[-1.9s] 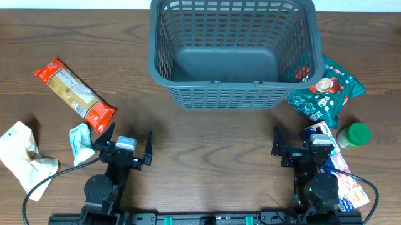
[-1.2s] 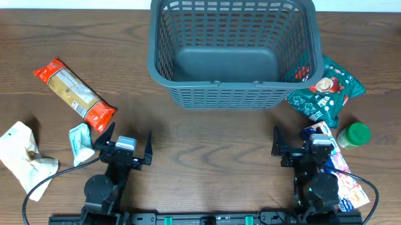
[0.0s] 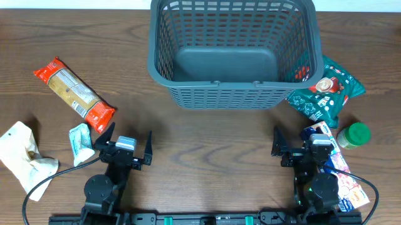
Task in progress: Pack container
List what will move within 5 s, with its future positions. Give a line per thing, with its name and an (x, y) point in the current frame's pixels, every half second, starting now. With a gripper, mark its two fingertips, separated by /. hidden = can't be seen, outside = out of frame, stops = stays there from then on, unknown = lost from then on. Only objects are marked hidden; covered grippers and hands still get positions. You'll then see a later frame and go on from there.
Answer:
grey plastic basket: (234, 53) (234, 53) (234, 53) (234, 53) (234, 53) (234, 53) (234, 53) (234, 53) (229, 53) (219, 53) (211, 54)
left gripper: (114, 123)/(150, 131) (108, 113)/(145, 119) (103, 104)/(140, 107) (88, 97)/(135, 98) (79, 95)/(132, 95) (78, 96)/(130, 96) stops
right gripper: (276, 126)/(311, 128) (279, 118)/(317, 119) (282, 110)/(323, 110) (292, 91)/(338, 91) (322, 69)/(360, 73) (330, 54)/(349, 59) (323, 47)/(331, 51) (319, 46)/(324, 48) (313, 44)/(316, 47) (306, 41)/(307, 45) (299, 39)/(300, 43)

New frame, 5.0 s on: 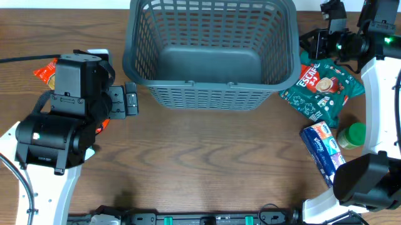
green Nescafe coffee bag: (322, 88) (322, 88) (322, 88) (322, 88) (322, 88) (322, 88) (320, 87) (319, 85) (315, 54) (296, 15) (220, 27)
right gripper: (299, 39)/(300, 43) (298, 41)/(300, 45) (326, 52)/(333, 63) (323, 65)/(332, 78) (320, 78)/(330, 94) (318, 86)/(329, 103) (317, 89)/(326, 102) (316, 91)/(323, 101) (317, 60)/(323, 68) (305, 18)/(310, 26) (235, 23)/(240, 30)

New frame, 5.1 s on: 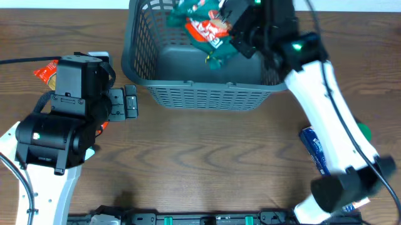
green Nescafe coffee bag: (205, 30) (209, 51) (220, 61) stops
right gripper: (221, 24)/(226, 31) (213, 49)/(219, 56) (212, 51)/(227, 70) (238, 25)/(252, 41) (310, 66)/(357, 67) (307, 101)/(354, 102) (305, 136)/(351, 137) (297, 143)/(339, 132) (301, 150)/(340, 137) (308, 158)/(343, 145) (314, 165)/(346, 152)

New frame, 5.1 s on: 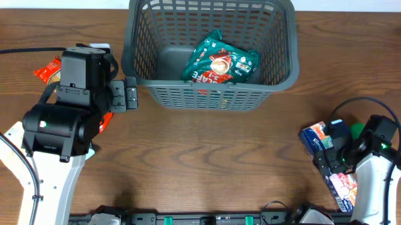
blue multicolour tissue multipack: (335, 166) (335, 166) (335, 166) (335, 166) (334, 159) (331, 128) (340, 52) (307, 9) (216, 37) (203, 56) (196, 74)
right gripper: (315, 166)/(347, 153) (314, 165)/(345, 152) (312, 163)/(344, 151) (312, 161)/(342, 150) (317, 153)/(340, 145) (319, 120)/(344, 119) (329, 43)/(355, 45) (294, 9)/(321, 5) (207, 45)/(221, 25) (229, 31)/(246, 20) (257, 13)/(279, 14)

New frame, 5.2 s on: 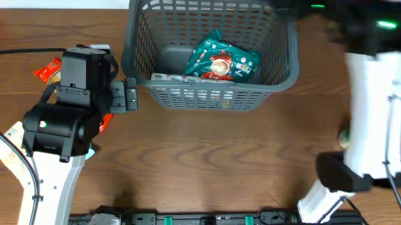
small jar with green lid: (354, 136) (354, 136) (354, 136) (354, 136) (354, 136) (353, 135) (352, 135) hidden (269, 9) hidden hidden
right gripper: (271, 5)/(294, 11) (368, 58)/(399, 79) (359, 87)/(390, 115) (350, 110)/(379, 142) (339, 120)/(367, 151) (334, 125)/(361, 153) (337, 127)/(358, 148) (328, 55)/(347, 49) (282, 26)/(304, 7) (245, 45)/(265, 30) (236, 65)/(254, 54)

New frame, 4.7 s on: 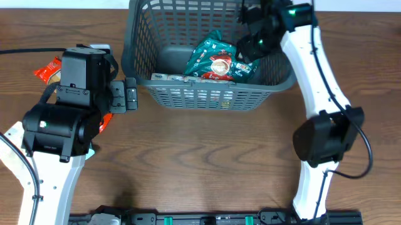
orange-ended pasta packet: (75, 94) (75, 94) (75, 94) (75, 94) (75, 94) (75, 94) (75, 94) (75, 94) (80, 81) (90, 60) (100, 39)
left gripper: (80, 93)/(130, 93) (80, 93)/(130, 93) (75, 93)/(125, 91) (51, 91)/(94, 76) (40, 91)/(67, 66) (59, 99)/(84, 77) (65, 103)/(89, 83) (66, 102)/(88, 84) (75, 90)/(96, 73) (88, 70)/(108, 53) (102, 49)/(121, 33)
right gripper: (239, 58)/(256, 46) (234, 62)/(254, 52) (249, 37)/(278, 31) (331, 21)/(376, 24) (348, 24)/(392, 34) (347, 24)/(391, 34) (346, 25)/(391, 35) (346, 25)/(390, 35) (348, 28)/(392, 38) (352, 33)/(395, 43) (355, 37)/(397, 48)

